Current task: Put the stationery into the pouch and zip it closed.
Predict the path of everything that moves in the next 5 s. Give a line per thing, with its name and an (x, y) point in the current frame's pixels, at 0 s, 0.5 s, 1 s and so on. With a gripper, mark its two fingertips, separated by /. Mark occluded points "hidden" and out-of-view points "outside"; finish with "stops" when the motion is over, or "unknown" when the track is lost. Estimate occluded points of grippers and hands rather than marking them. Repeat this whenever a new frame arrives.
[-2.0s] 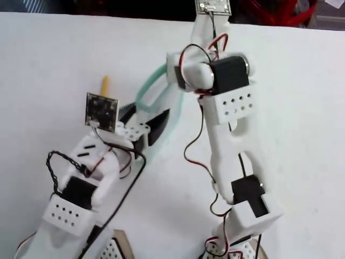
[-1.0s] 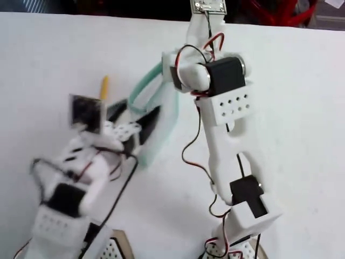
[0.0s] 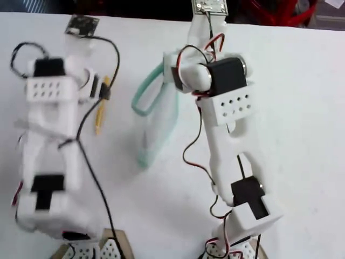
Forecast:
yellow pen: (101, 105) (101, 105) (102, 105) (99, 106) (84, 78) (65, 45) (78, 45) (110, 60) (136, 72) (147, 88) (155, 107)
left gripper: (86, 86)/(109, 89) (88, 88)/(111, 90) (92, 89)/(113, 90) (101, 86)/(113, 85) (86, 61)/(94, 61) (61, 46)/(71, 47) (72, 51)/(83, 53) (105, 61)/(117, 62) (131, 70)/(143, 71) (142, 79)/(156, 83) (141, 92)/(160, 99)

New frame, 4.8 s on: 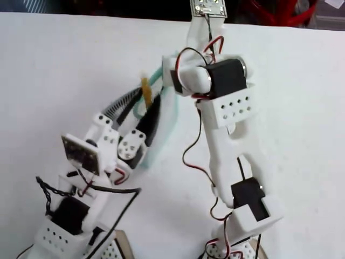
clear pouch with mint trim: (157, 110) (167, 111) (177, 113) (181, 100) (177, 92) (169, 92) (170, 92) (170, 96) (160, 112) (147, 124) (148, 124)
yellow pen: (149, 106) (164, 109) (179, 113) (184, 101) (179, 93) (172, 95) (172, 93) (171, 90) (163, 108) (151, 124) (151, 124)
pale blue and white pen: (151, 122) (161, 126) (171, 130) (174, 119) (176, 111) hidden hidden (168, 112) hidden hidden hidden
left gripper: (143, 87)/(160, 93) (139, 100)/(160, 108) (135, 114)/(161, 122) (128, 115)/(154, 122) (133, 115)/(159, 122) (153, 111)/(177, 121) (148, 110)/(171, 119) (118, 119)/(146, 129) (101, 115)/(126, 121) (98, 110)/(115, 117) (104, 110)/(116, 118)
right gripper: (167, 83)/(172, 85) (180, 82)/(186, 84) (193, 80)/(199, 82) (195, 72)/(201, 74) (186, 70)/(192, 72) (174, 76)/(180, 77) (175, 77)/(181, 77) (175, 81)/(181, 79) (161, 106)/(165, 101) (154, 123)/(156, 117) (155, 122)/(158, 116)

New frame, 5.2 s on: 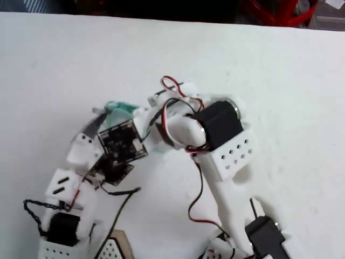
clear pouch with mint trim: (148, 124) (154, 129) (164, 145) (168, 154) (172, 164) (167, 164) (160, 161) (151, 155) (129, 154) (102, 161) (113, 140)
yellow pen: (151, 124) (155, 129) (168, 145) (172, 154) (176, 163) (171, 164) (164, 163) (155, 158) (137, 155) (112, 158) (120, 135)
pale blue and white pen: hidden hidden hidden hidden hidden hidden hidden (142, 153) (122, 151) (96, 156) hidden
left gripper: (108, 111)/(116, 117) (109, 115)/(118, 118) (94, 135)/(125, 151) (104, 151)/(129, 174) (114, 167)/(134, 196) (122, 166)/(137, 195) (129, 162)/(140, 187) (136, 160)/(140, 179) (126, 158)/(127, 174) (123, 156)/(128, 166) (122, 137)/(127, 144)
right gripper: (155, 122)/(157, 116) (152, 142)/(154, 135) (163, 148)/(163, 142) (168, 154)/(168, 147) (174, 160)/(173, 153) (171, 161)/(170, 152) (167, 159)/(165, 149) (161, 159)/(159, 144) (152, 162)/(154, 135) (155, 145)/(161, 120) (160, 121)/(176, 93)

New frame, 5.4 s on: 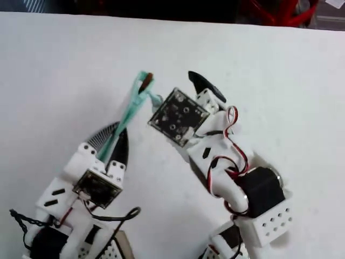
clear pouch with mint trim: (122, 123) (123, 124) (125, 126) (125, 126) (125, 126) (133, 135) (137, 133) (133, 140) (126, 146) (127, 146) (125, 140)
yellow pen: (126, 116) (128, 118) (129, 119) (129, 120) (129, 120) (137, 129) (141, 127) (137, 134) (130, 140) stops
left gripper: (120, 122)/(127, 126) (121, 123)/(127, 127) (122, 124)/(128, 127) (122, 124)/(129, 127) (122, 124)/(129, 127) (123, 125)/(157, 152) (133, 127)/(139, 133) (131, 137)/(136, 142) (122, 146)/(127, 151) (122, 146)/(128, 151) (118, 139)/(124, 143)
right gripper: (164, 103)/(189, 71) (158, 109)/(178, 84) (151, 115)/(167, 98) (148, 112)/(161, 101) (145, 107)/(155, 101) (146, 125)/(157, 113) (143, 135)/(153, 124) (164, 128)/(175, 113) (157, 116)/(167, 100) (170, 106)/(181, 93) (183, 98)/(194, 92)

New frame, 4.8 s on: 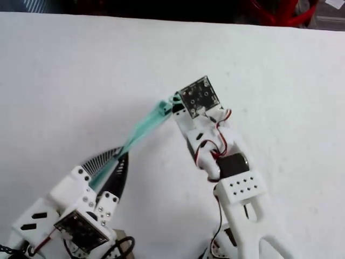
clear pouch with mint trim: (128, 146) (121, 131) (103, 84) (102, 60) (153, 94) (171, 109) (171, 118) (170, 127) stops
yellow pen: (133, 140) (129, 135) (107, 84) (102, 57) (154, 80) (169, 95) (168, 101) (167, 107) stops
pale blue and white pen: hidden (127, 147) hidden hidden (142, 94) (157, 108) (157, 114) (156, 119) (157, 122) stops
left gripper: (123, 146)/(128, 151) (109, 128)/(116, 131) (99, 70)/(105, 72) (120, 34)/(127, 35) (195, 90)/(199, 94) (217, 116)/(220, 120) (216, 108)/(220, 112) (215, 100)/(219, 104) (160, 40)/(167, 44) (72, 13)/(82, 16) (46, 46)/(58, 48)
right gripper: (173, 101)/(182, 92) (197, 94)/(213, 93) (208, 100)/(239, 94) (210, 98)/(225, 95) (245, 93)/(259, 97) (271, 90)/(284, 95) (270, 90)/(283, 95) (270, 90)/(283, 95) (270, 90)/(283, 95) (268, 90)/(281, 95) (258, 92)/(273, 94)

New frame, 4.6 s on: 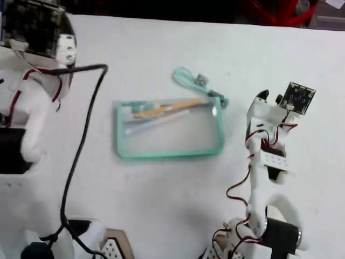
left gripper: (54, 8)/(65, 11) (44, 56)/(57, 57) (34, 103)/(49, 103) (40, 125)/(54, 125) (52, 137)/(65, 137) (72, 126)/(84, 126) (84, 153)/(99, 154) (88, 167)/(102, 168) (89, 173)/(103, 174) stops
right gripper: (268, 90)/(280, 94) (256, 93)/(272, 94) (244, 97)/(263, 93) (252, 155)/(275, 146) (261, 182)/(285, 174) (256, 156)/(277, 153) (222, 149)/(237, 147) (218, 176)/(233, 169) (218, 180)/(233, 173) stops

